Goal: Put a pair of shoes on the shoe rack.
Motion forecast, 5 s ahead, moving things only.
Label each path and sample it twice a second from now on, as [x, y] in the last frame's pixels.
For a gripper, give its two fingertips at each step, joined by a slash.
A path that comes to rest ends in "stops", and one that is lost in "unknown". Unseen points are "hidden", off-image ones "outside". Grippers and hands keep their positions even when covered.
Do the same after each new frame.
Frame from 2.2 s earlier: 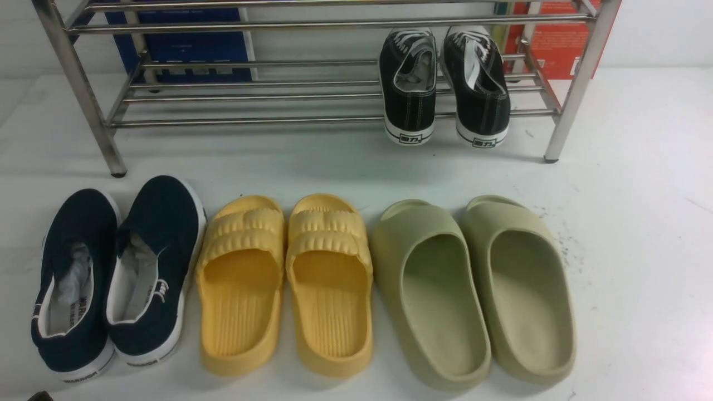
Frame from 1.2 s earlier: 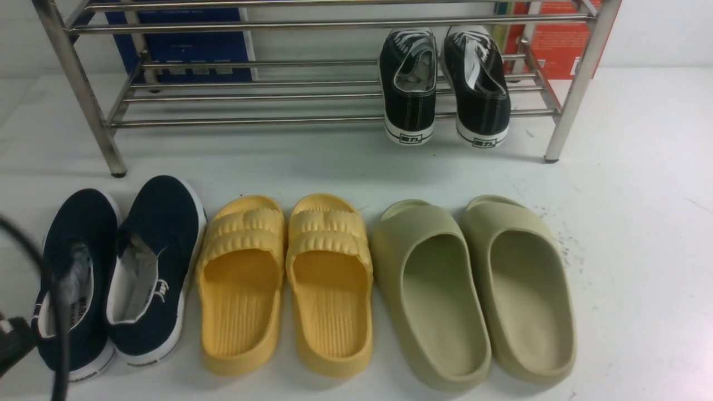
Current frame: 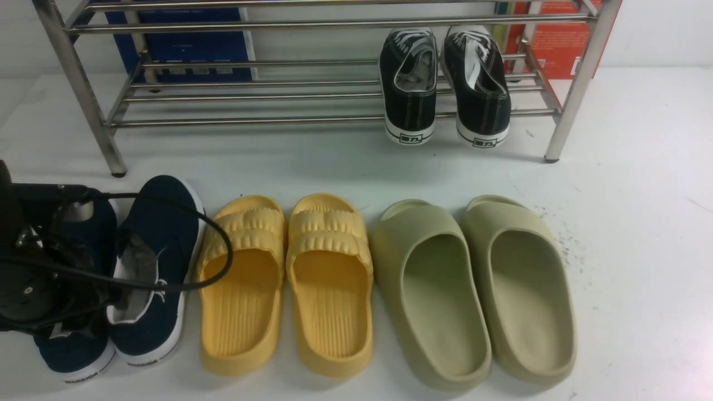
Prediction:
navy slip-on shoe: [77, 284] [79, 284] [30, 323] [81, 270] [145, 164] [181, 125] [188, 104] [183, 93] [176, 90] [173, 96] [172, 105]
robot's left gripper: [50, 329]/[93, 329] [78, 337]/[101, 337] [49, 353]/[52, 352] [97, 303]/[100, 303] [151, 199]/[153, 199] [192, 147]/[193, 148] [199, 134]/[200, 134] [192, 124]/[193, 125] [183, 117]/[185, 118] [180, 116]/[184, 118] [162, 88]/[181, 95]

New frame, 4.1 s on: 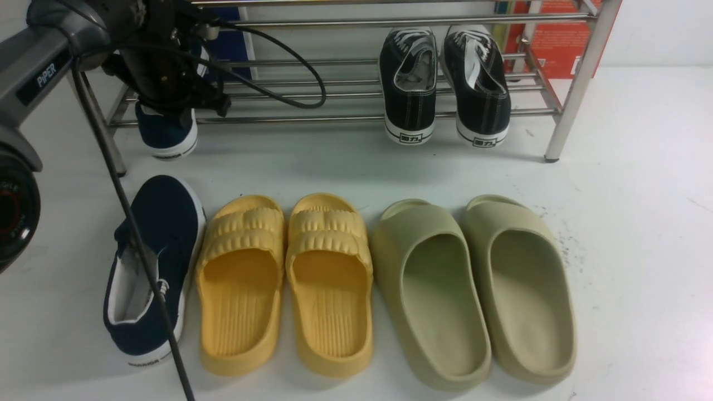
navy slip-on shoe: [175, 89] [173, 98] [172, 104] [173, 101] [173, 101] [173, 99] [174, 94] stops
robot's left gripper: [182, 117]/[184, 117] [177, 115]/[184, 117] [158, 87]/[181, 94] [155, 89]/[155, 89] [164, 196]/[164, 196] [158, 177]/[158, 177] [164, 169]/[164, 169] [167, 158]/[167, 158] [155, 175]/[155, 175] [127, 287]/[127, 287] [82, 305]/[123, 295]

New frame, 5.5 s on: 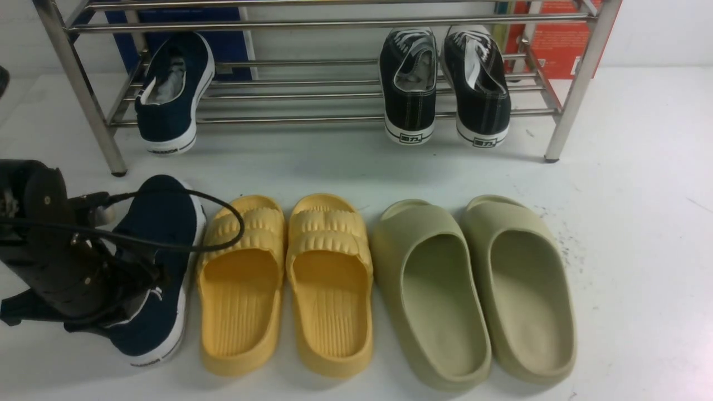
navy slip-on shoe: [152, 270] [129, 232] [238, 208] [250, 124] [254, 103] [252, 93] stops
robot's left gripper: [121, 328]/[122, 327] [76, 304]/[78, 303] [183, 263]/[184, 262] [222, 165]/[224, 164] [232, 129]/[233, 128] [225, 129]/[226, 129] [224, 127]/[225, 127] [217, 117]/[232, 112] [200, 102]/[221, 96] [253, 141]/[254, 141] [258, 159]/[258, 159]

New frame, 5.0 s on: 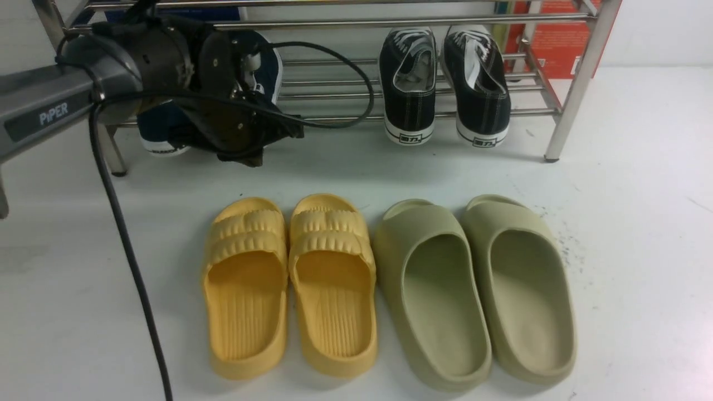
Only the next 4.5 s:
robot's left gripper: [258, 159]/[258, 159] [255, 133]/[255, 133] [248, 158]/[248, 158] [187, 217]/[187, 217] [124, 309]/[124, 309] [123, 320]/[123, 320] [86, 328]/[86, 328] outside outside outside

